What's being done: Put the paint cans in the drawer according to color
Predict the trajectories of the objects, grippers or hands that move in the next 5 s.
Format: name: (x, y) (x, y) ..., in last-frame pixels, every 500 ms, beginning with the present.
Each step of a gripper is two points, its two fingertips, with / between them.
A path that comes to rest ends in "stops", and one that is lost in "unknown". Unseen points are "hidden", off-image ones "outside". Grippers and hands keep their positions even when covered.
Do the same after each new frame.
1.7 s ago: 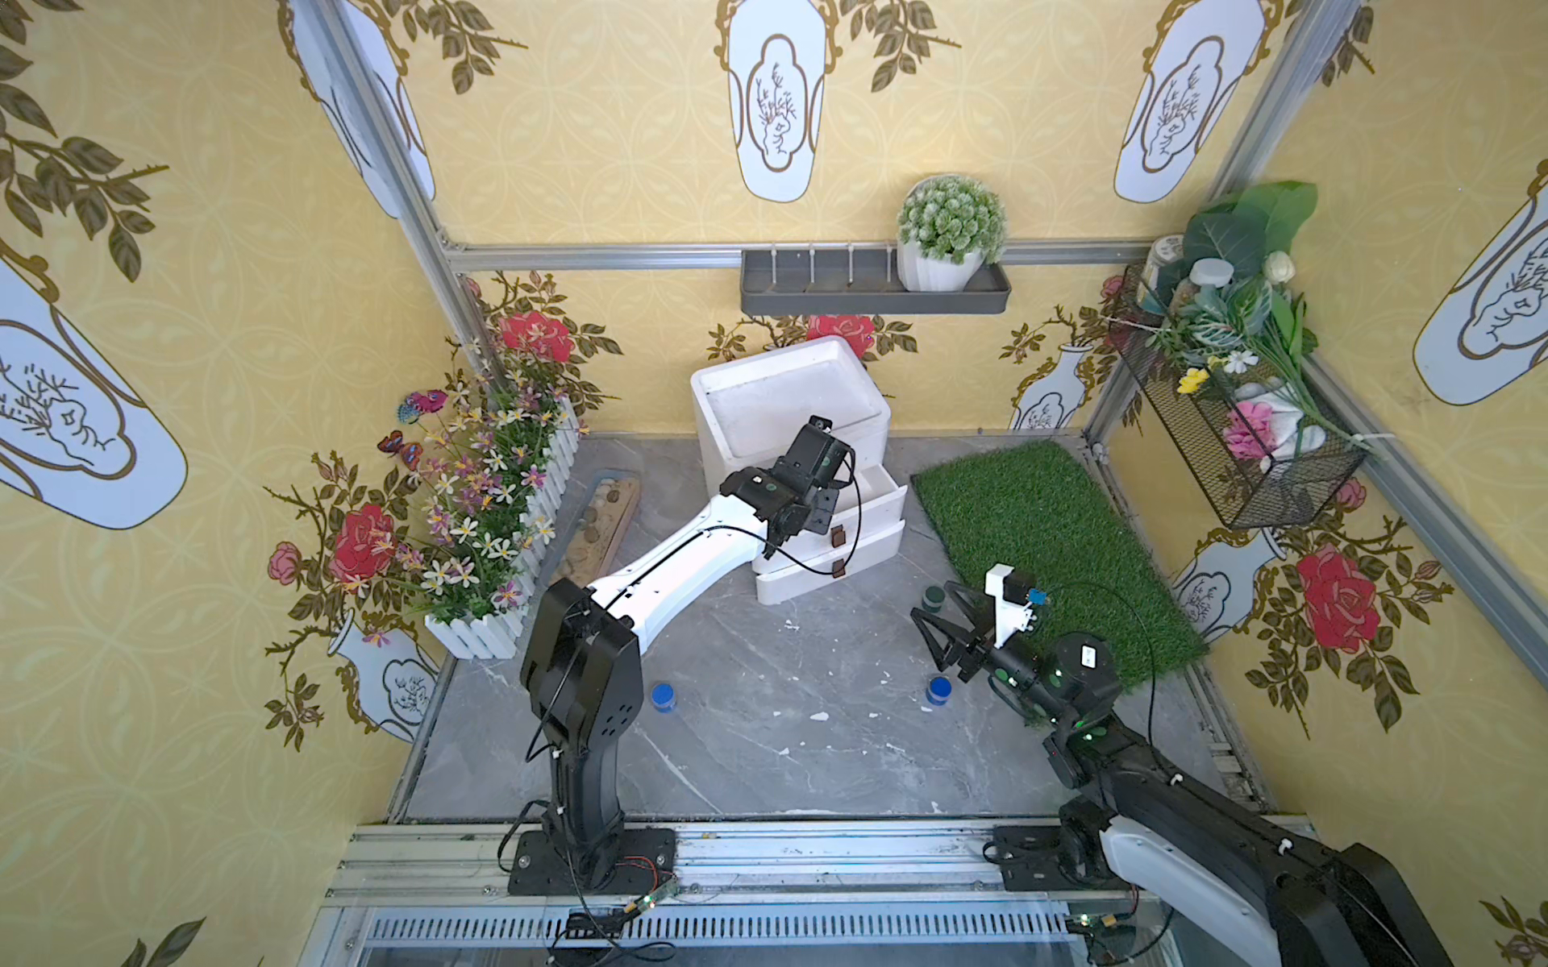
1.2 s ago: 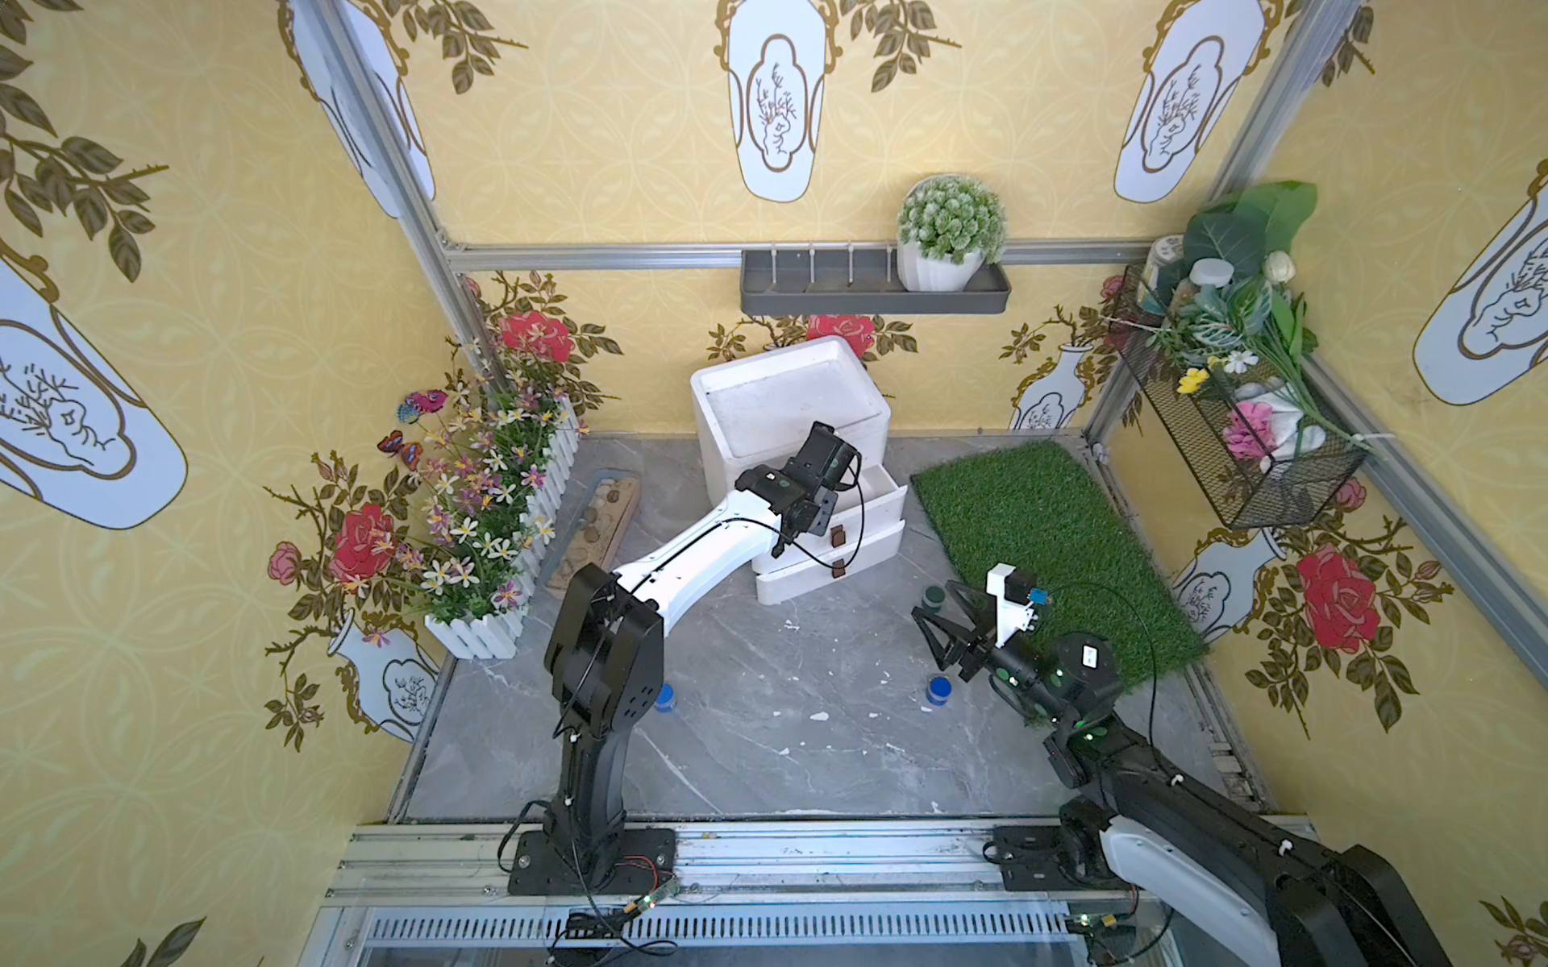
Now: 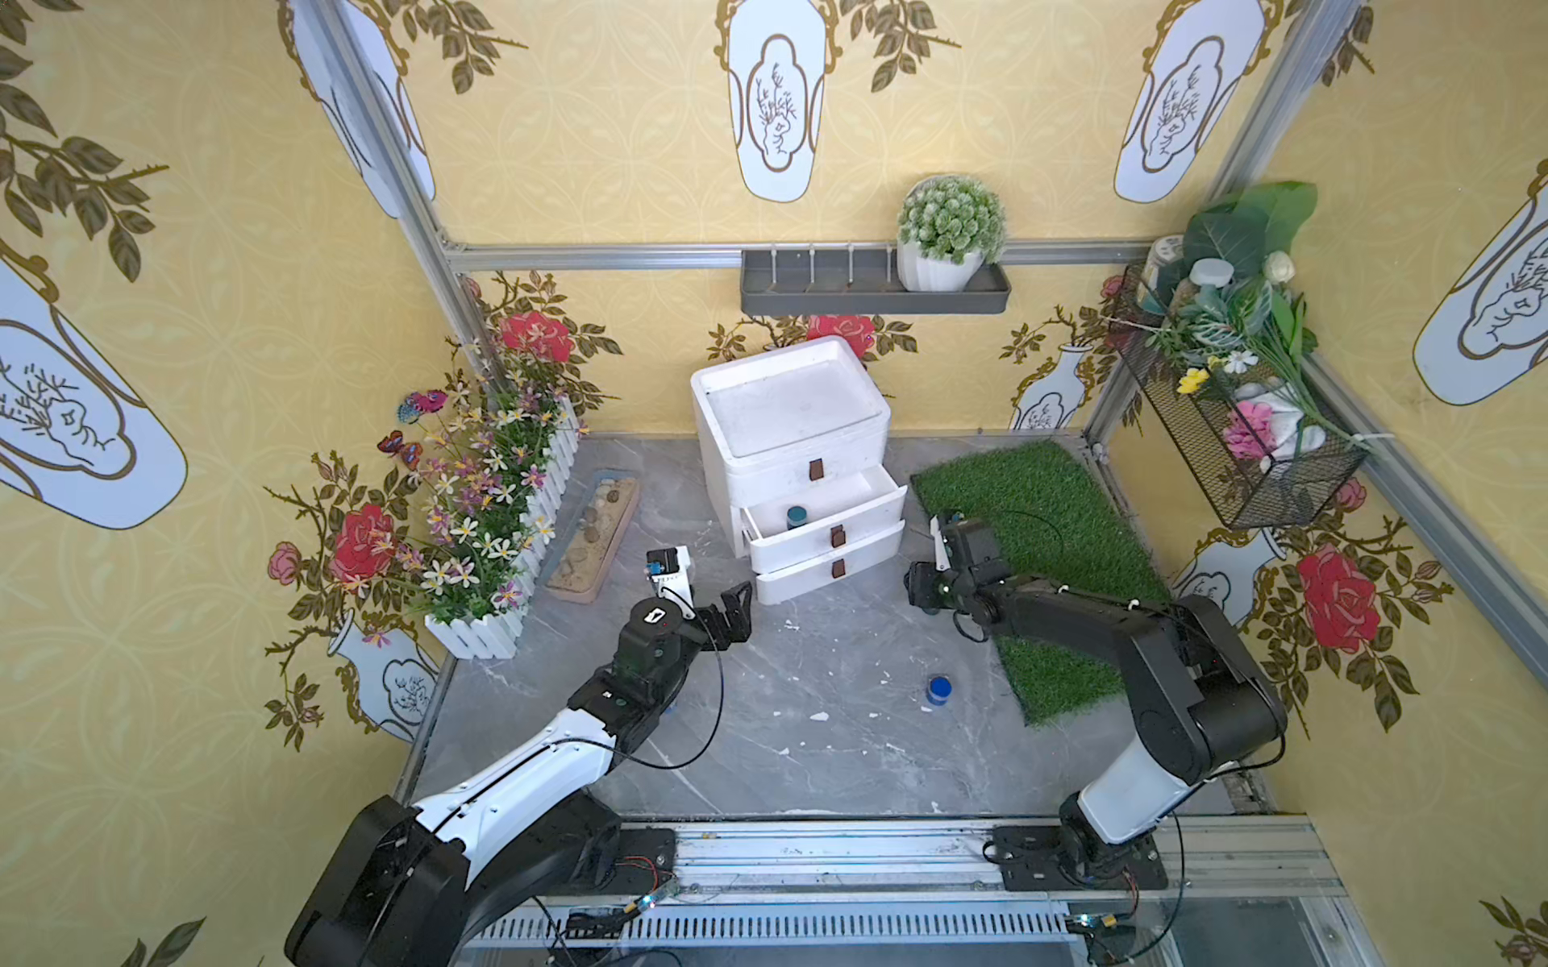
robot's left gripper: (694, 589)/(749, 585) (692, 584)/(747, 581) (686, 585)/(742, 583) (663, 592)/(720, 586) stops
robot's right gripper: (905, 580)/(936, 582) (911, 595)/(940, 595) (917, 595)/(936, 595) (843, 531)/(860, 527) (808, 500)/(826, 496) (811, 487)/(830, 484) (815, 490)/(841, 484) (852, 566)/(867, 563) (823, 517)/(833, 515) (811, 499)/(821, 498) (826, 522)/(844, 518)

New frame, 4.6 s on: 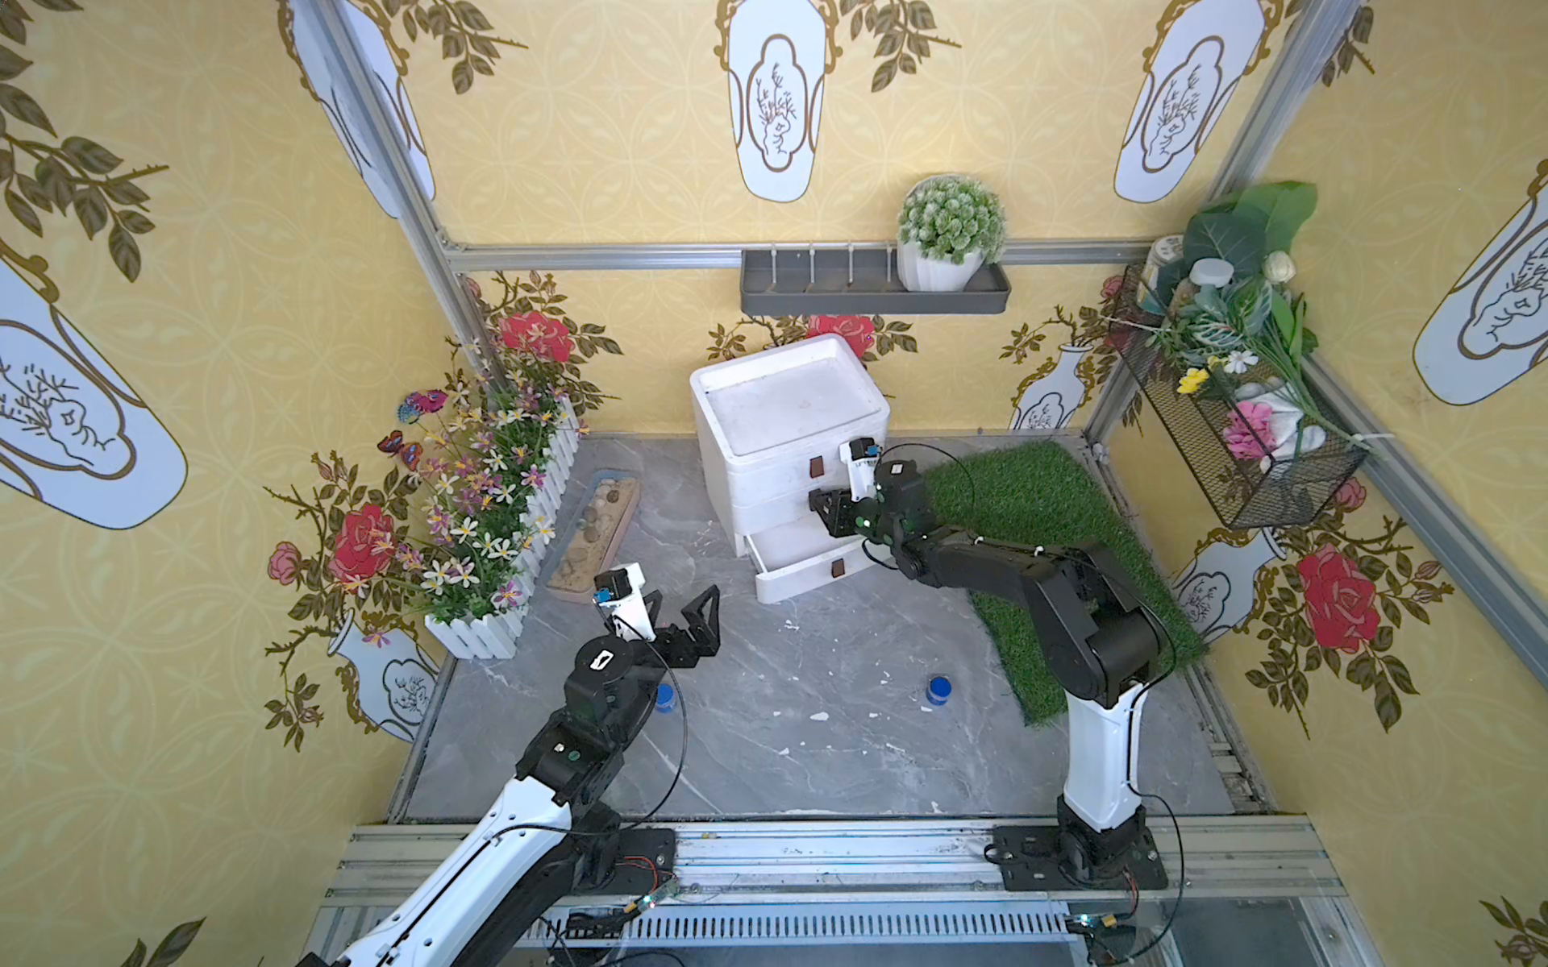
robot's left gripper: (661, 593)/(716, 589) (668, 596)/(721, 593) (684, 597)/(733, 595) (674, 598)/(724, 596) (667, 597)/(719, 595) (665, 600)/(717, 597) (668, 601)/(719, 598) (688, 639)/(735, 625) (639, 696)/(701, 680) (638, 712)/(687, 693) (650, 692)/(683, 678)
robot's right gripper: (810, 497)/(820, 496) (834, 533)/(854, 527) (803, 565)/(841, 549) (787, 599)/(796, 544) (789, 582)/(789, 539) (803, 596)/(800, 566) (805, 619)/(808, 567) (852, 646)/(875, 593) (873, 655)/(896, 613) stops

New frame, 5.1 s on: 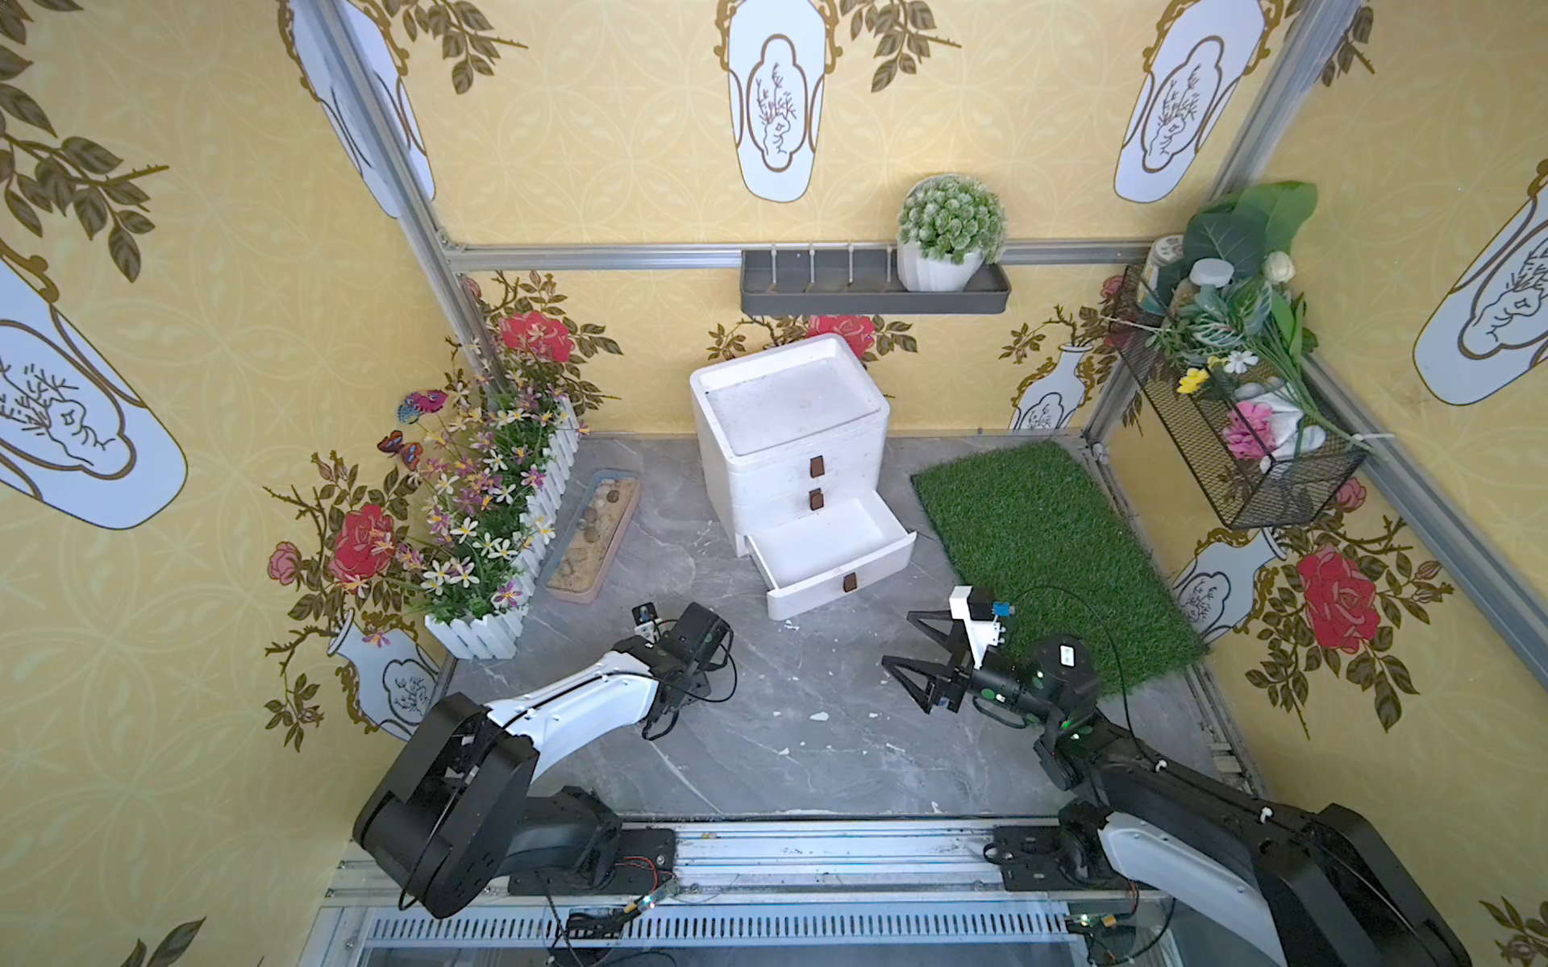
robot's left gripper: (654, 692)/(683, 681) (671, 675)/(693, 665) (758, 563)/(778, 555) (790, 543)/(810, 538) (788, 538)/(818, 532) (719, 601)/(775, 602) (713, 596)/(766, 599) (706, 594)/(759, 597) (701, 594)/(754, 597) (688, 592)/(742, 594) (678, 596)/(733, 596)
robot's right gripper: (884, 658)/(908, 617) (887, 658)/(911, 616) (897, 651)/(924, 613) (903, 648)/(933, 612) (904, 643)/(936, 613) (881, 633)/(934, 626) (914, 676)/(956, 677) (914, 689)/(948, 688) (925, 690)/(945, 689) (863, 600)/(882, 597) (829, 542)/(847, 539)

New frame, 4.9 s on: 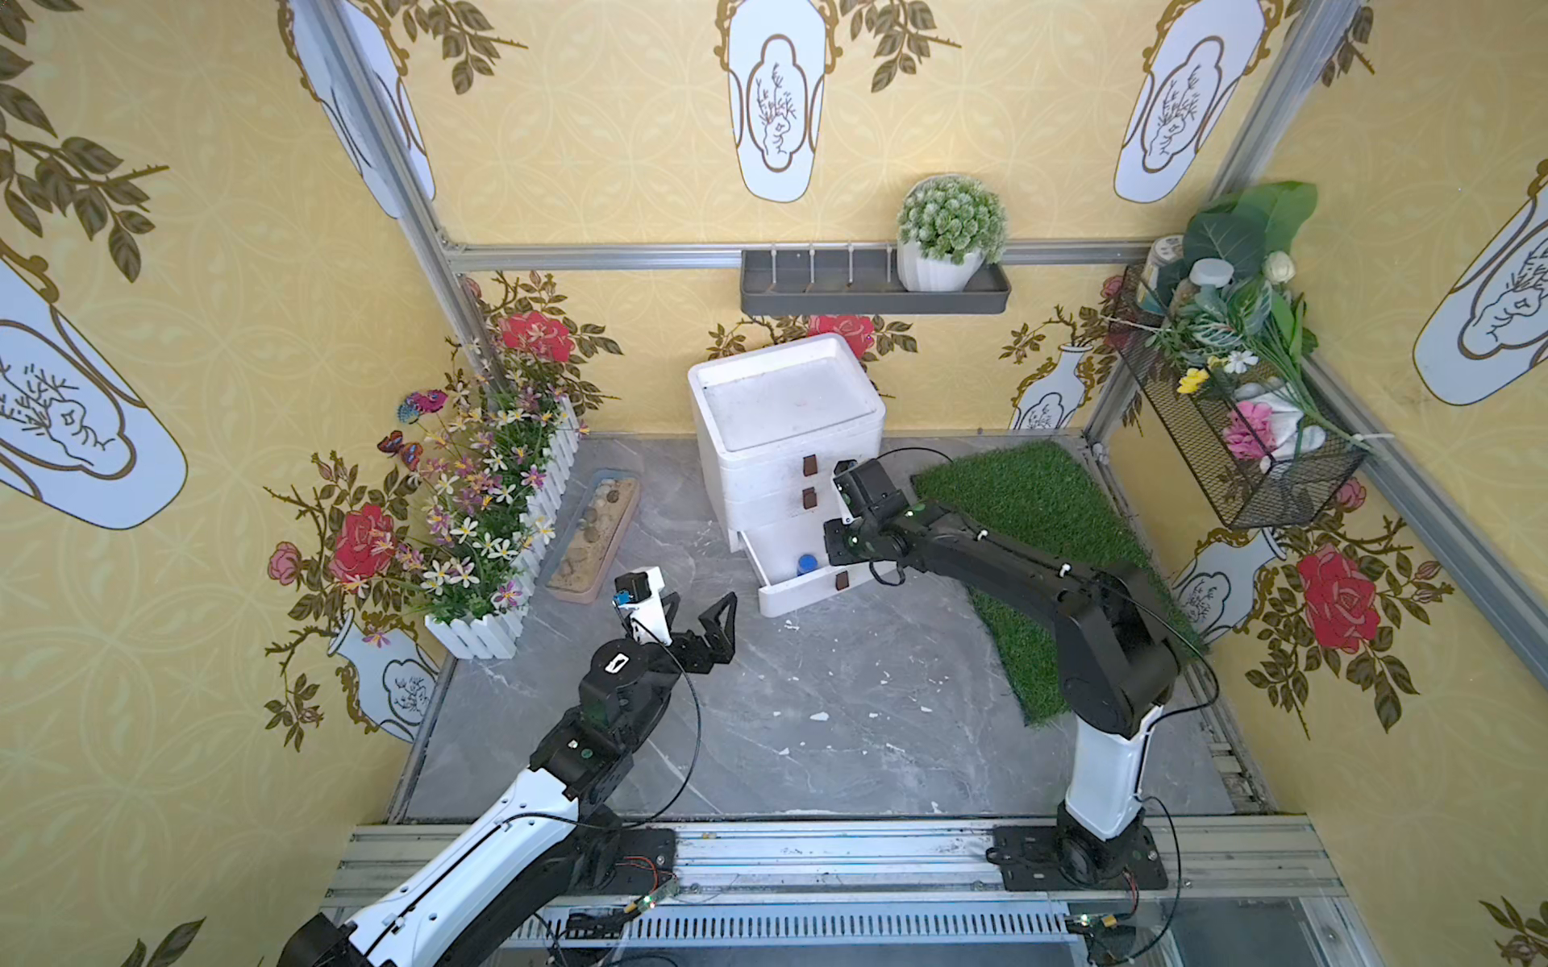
blue paint can: (805, 563) (805, 563) (805, 563) (802, 558) (787, 531) hidden hidden hidden hidden hidden hidden
white drawer with brown handle: (822, 551) (822, 551) (822, 551) (819, 548) (806, 533) (801, 524) (797, 513) (790, 504) stops
robot's right gripper: (829, 542)/(847, 540) (825, 541)/(853, 536) (850, 600)/(872, 594) (832, 584)/(850, 582) (815, 535)/(825, 535) (808, 526)/(815, 528) (805, 517)/(811, 519) (794, 506)/(800, 510) (802, 519)/(810, 523) (913, 539)/(943, 537) (1008, 587)/(1069, 593)

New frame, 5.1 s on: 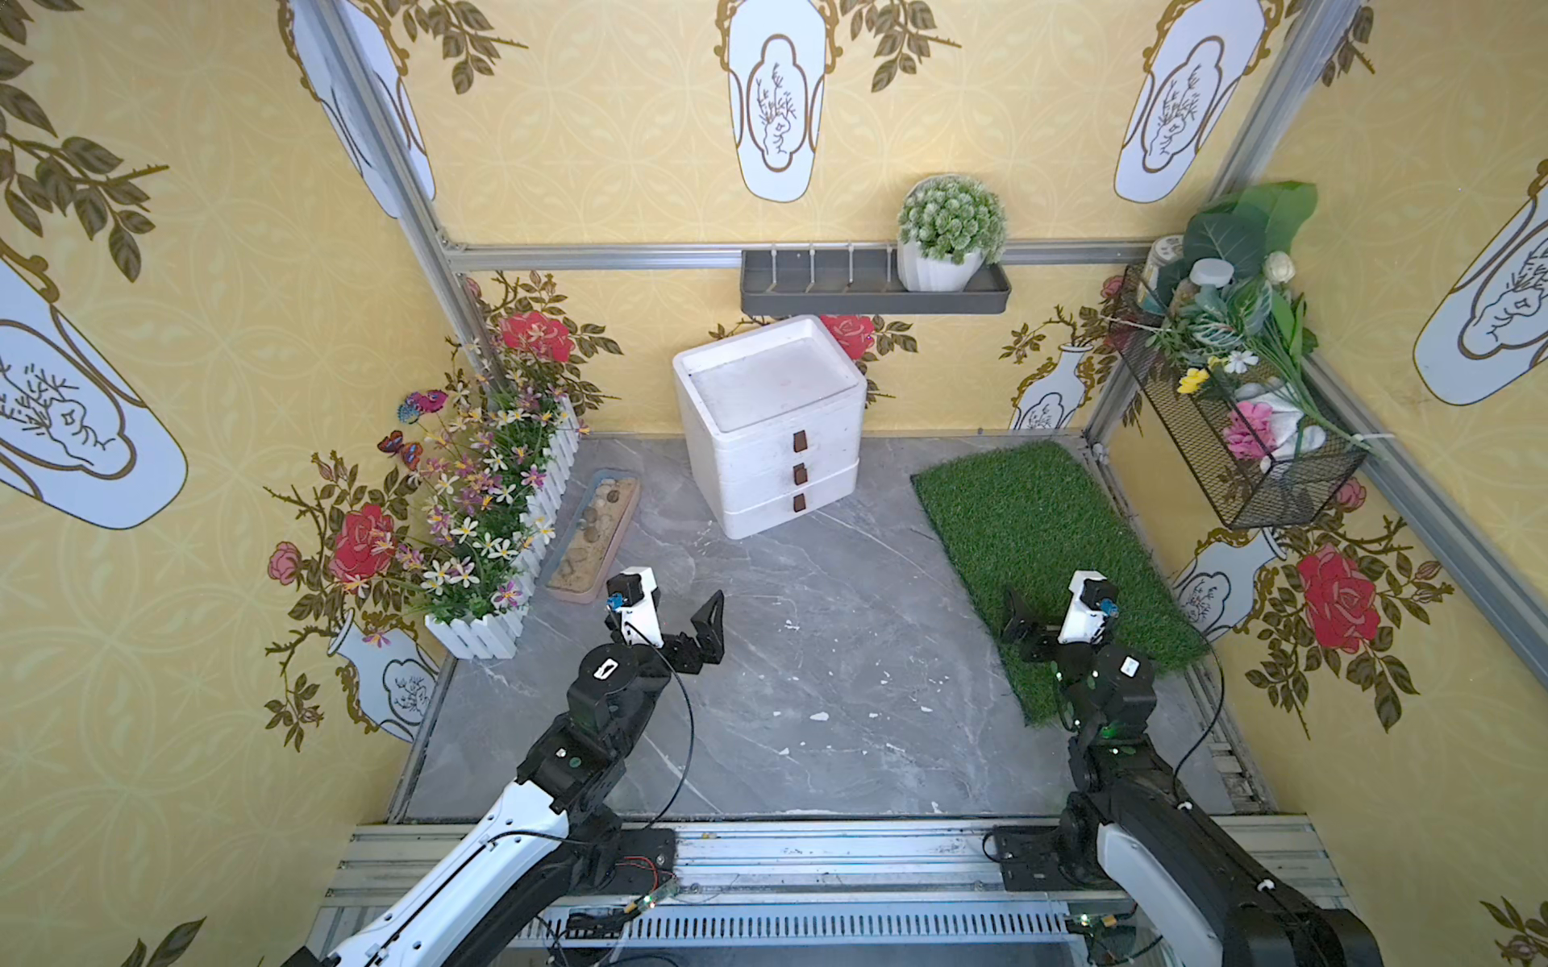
robot's left gripper: (660, 590)/(721, 594) (636, 577)/(705, 589) (586, 600)/(648, 600) (583, 590)/(645, 586) (583, 590)/(645, 586) (583, 590)/(645, 586) (583, 592)/(644, 588) (590, 591)/(652, 591) (599, 594)/(660, 600) stops

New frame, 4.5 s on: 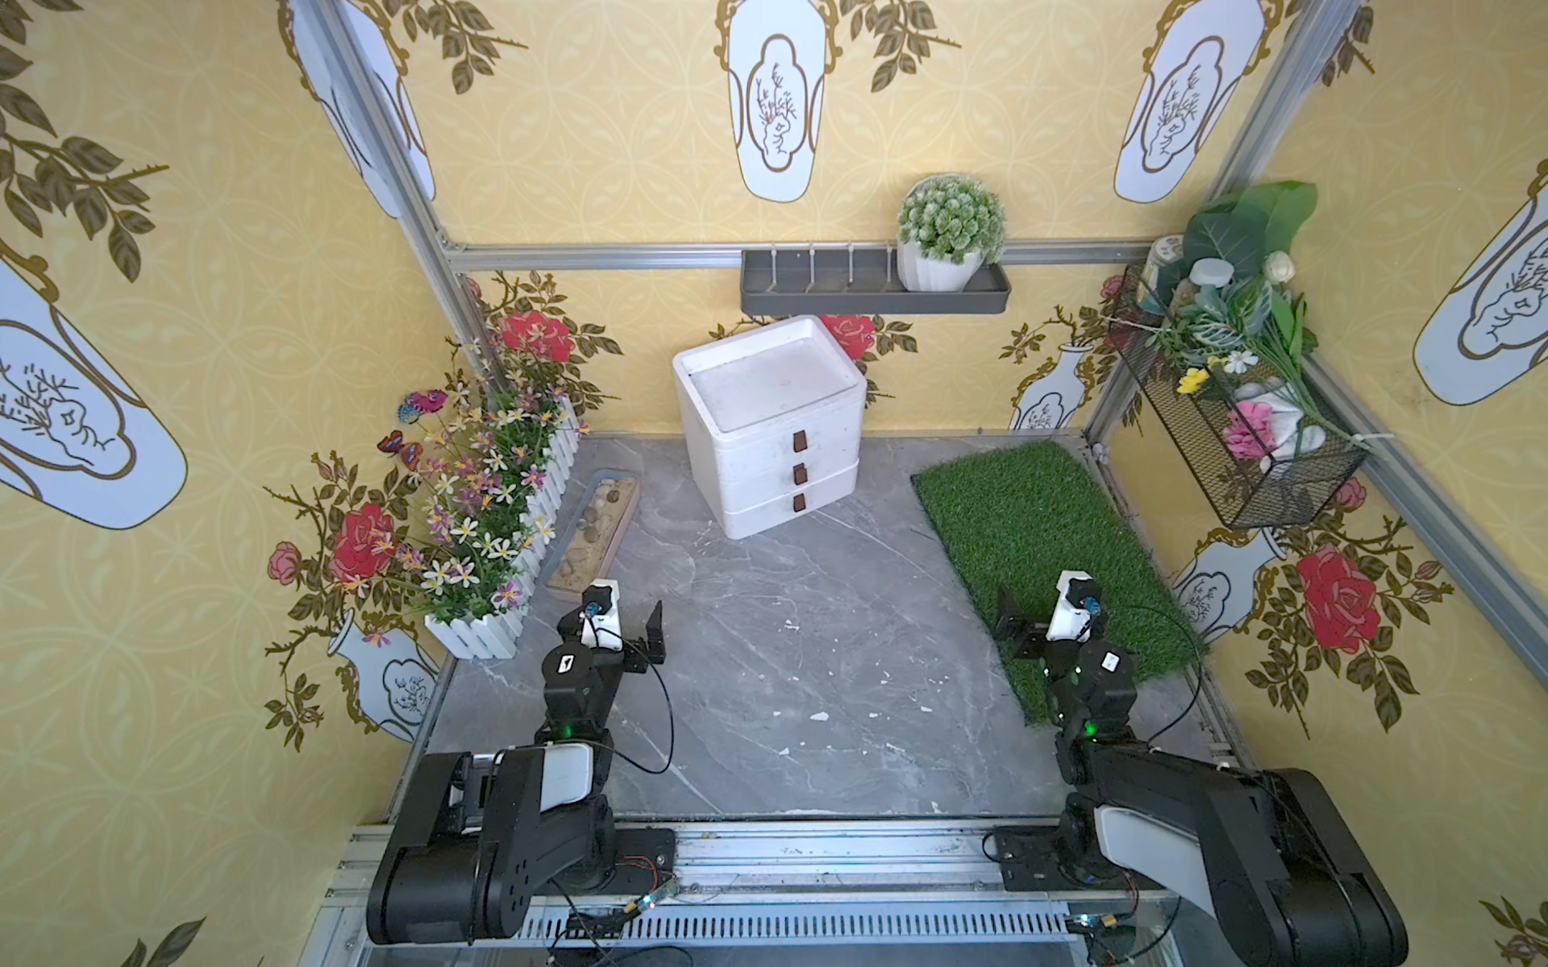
robot's left gripper: (598, 599)/(660, 604) (600, 593)/(662, 601) (606, 568)/(666, 577) (605, 582)/(665, 588) (604, 598)/(665, 606) (612, 570)/(672, 583) (603, 590)/(663, 596) (616, 588)/(675, 601) (607, 599)/(668, 609) (619, 591)/(679, 607) (618, 580)/(678, 595)

